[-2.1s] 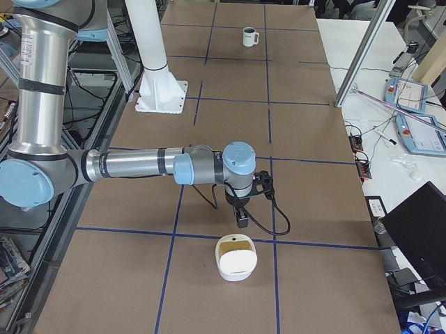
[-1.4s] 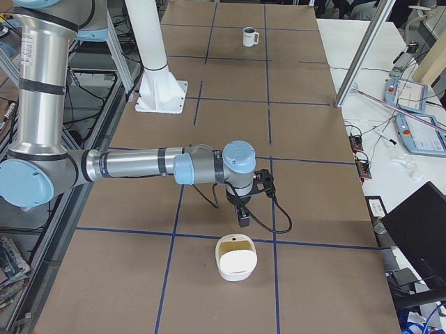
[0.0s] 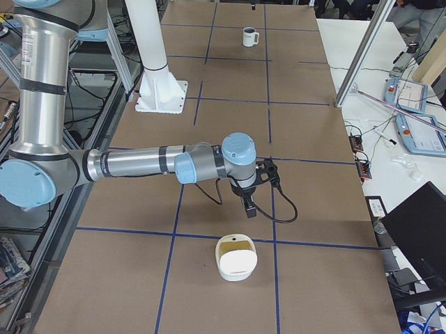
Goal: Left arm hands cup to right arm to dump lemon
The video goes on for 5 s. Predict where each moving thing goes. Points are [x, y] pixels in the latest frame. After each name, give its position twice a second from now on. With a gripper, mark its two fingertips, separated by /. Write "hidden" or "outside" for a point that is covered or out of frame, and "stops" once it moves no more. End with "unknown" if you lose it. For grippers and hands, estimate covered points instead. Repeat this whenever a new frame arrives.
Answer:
white mug: [250, 37] [250, 37] [250, 37] [250, 37] [253, 34] [258, 31] [265, 32] [263, 38] [262, 44] [257, 49] [252, 52]
robot's left gripper: [256, 5]/[254, 11] [253, 21]/[253, 27] [251, 27]/[251, 32] [250, 30]/[250, 33] [250, 29]/[250, 29] [257, 23]/[257, 23] [262, 26]/[263, 26] [261, 34]/[262, 34] [258, 39]/[258, 39] [253, 43]/[253, 43] [246, 46]/[247, 46]
robot's right gripper: [243, 191]/[250, 213] [242, 191]/[250, 213] [242, 191]/[250, 214] [242, 192]/[249, 214] [243, 191]/[251, 213] [253, 177]/[266, 196] [264, 133]/[281, 147] [266, 87]/[282, 96] [249, 62]/[262, 67] [237, 55]/[249, 59] [235, 53]/[247, 57]

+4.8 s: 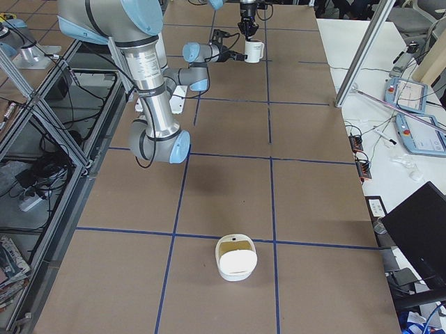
white mug: [254, 52] [249, 52] [244, 52] [241, 51] [238, 51] [239, 51] [240, 51] [253, 64] [265, 82] [278, 99] [267, 127]
robot's left gripper: [249, 45]/[249, 45] [243, 46]/[244, 46] [239, 45]/[239, 46] [236, 44]/[237, 45] [235, 43]/[236, 43] [230, 32]/[236, 33] [238, 25]/[240, 30] [246, 12]/[244, 20] [246, 2]/[243, 10] stops
robot's right gripper: [235, 54]/[247, 57] [235, 53]/[247, 57] [235, 53]/[247, 57] [235, 53]/[247, 56] [232, 50]/[243, 54] [228, 51]/[239, 55] [234, 50]/[244, 56] [255, 59]/[264, 67] [277, 76]/[286, 86] [278, 94]/[287, 107] [255, 122]/[262, 139]

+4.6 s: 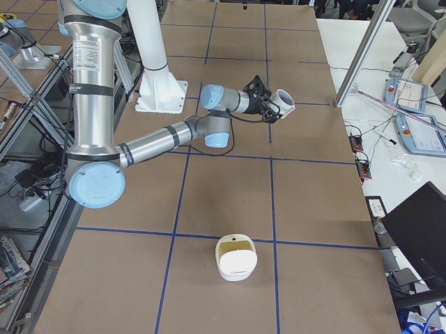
white mug: [282, 104] [261, 137] [240, 171] [224, 199] [225, 205] [229, 209] [233, 213] [236, 216] [236, 215] [236, 214] [250, 199]
robot's right gripper: [273, 102]/[281, 116] [249, 132]/[256, 151] [229, 167]/[235, 189] [220, 185]/[222, 205] [224, 193]/[223, 209] [226, 204]/[225, 214] [235, 209]/[233, 211] [239, 213]/[236, 209] [239, 213]/[236, 207] [239, 212]/[236, 207] [250, 199]/[247, 201]

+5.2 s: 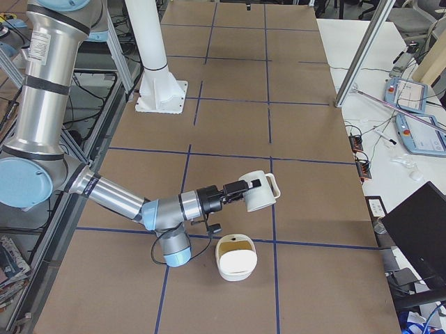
white mug: [259, 191] [273, 167] [287, 144] [292, 124] [283, 101] [273, 79] [265, 71] [259, 72] stops
robot's left gripper: [250, 4]/[249, 11] [250, 4]/[250, 12] [252, 6]/[251, 13] [252, 10]/[251, 17] [255, 16]/[254, 22] [262, 25]/[262, 31] [258, 34]/[261, 40] [257, 42]/[260, 47] [254, 49]/[257, 53] [252, 56]/[255, 61] [253, 60]/[255, 63]
robot's right gripper: [262, 183]/[257, 190] [280, 149]/[275, 168] [285, 130]/[285, 153] [284, 121]/[293, 136] [279, 90]/[290, 96] [267, 72]/[275, 77] [262, 73]/[270, 77] [255, 73]/[261, 78] [252, 72]/[258, 77] stops

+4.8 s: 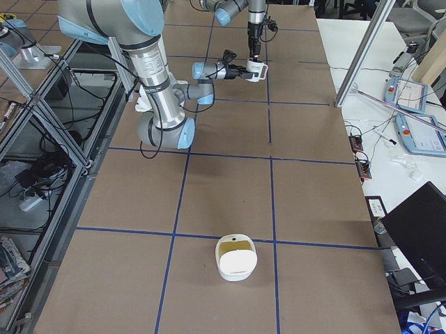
white mug: [256, 70] [256, 70] [257, 70] [258, 70] [262, 68] [270, 63] hidden hidden hidden hidden [246, 37]
robot's left gripper: [252, 58]/[255, 63] [254, 62]/[255, 63] [254, 63]/[255, 64] [255, 63]/[256, 64] [259, 63]/[259, 63] [269, 55]/[269, 56] [266, 39]/[266, 39] [254, 28]/[254, 28] [246, 25]/[246, 25] [247, 30]/[247, 30] [247, 32]/[247, 32]
robot's right gripper: [252, 71]/[258, 75] [252, 70]/[258, 74] [252, 69]/[258, 73] [251, 68]/[258, 73] [249, 69]/[256, 74] [248, 64]/[254, 69] [251, 54]/[258, 61] [269, 56]/[277, 65] [289, 67]/[295, 78] [298, 80]/[305, 93] [301, 92]/[311, 107]

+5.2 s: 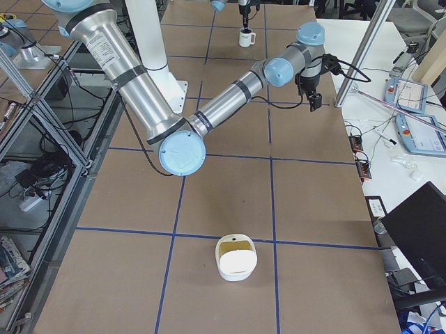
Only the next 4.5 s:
robot's left gripper: [247, 32]/[247, 32] [253, 15]/[252, 20] outside/[259, 2] outside outside outside outside outside stops
robot's right gripper: [301, 96]/[312, 111] [300, 102]/[312, 118] [298, 109]/[310, 125] [292, 120]/[303, 137] [287, 142]/[297, 160] [258, 191]/[265, 213] [235, 212]/[239, 236] stops

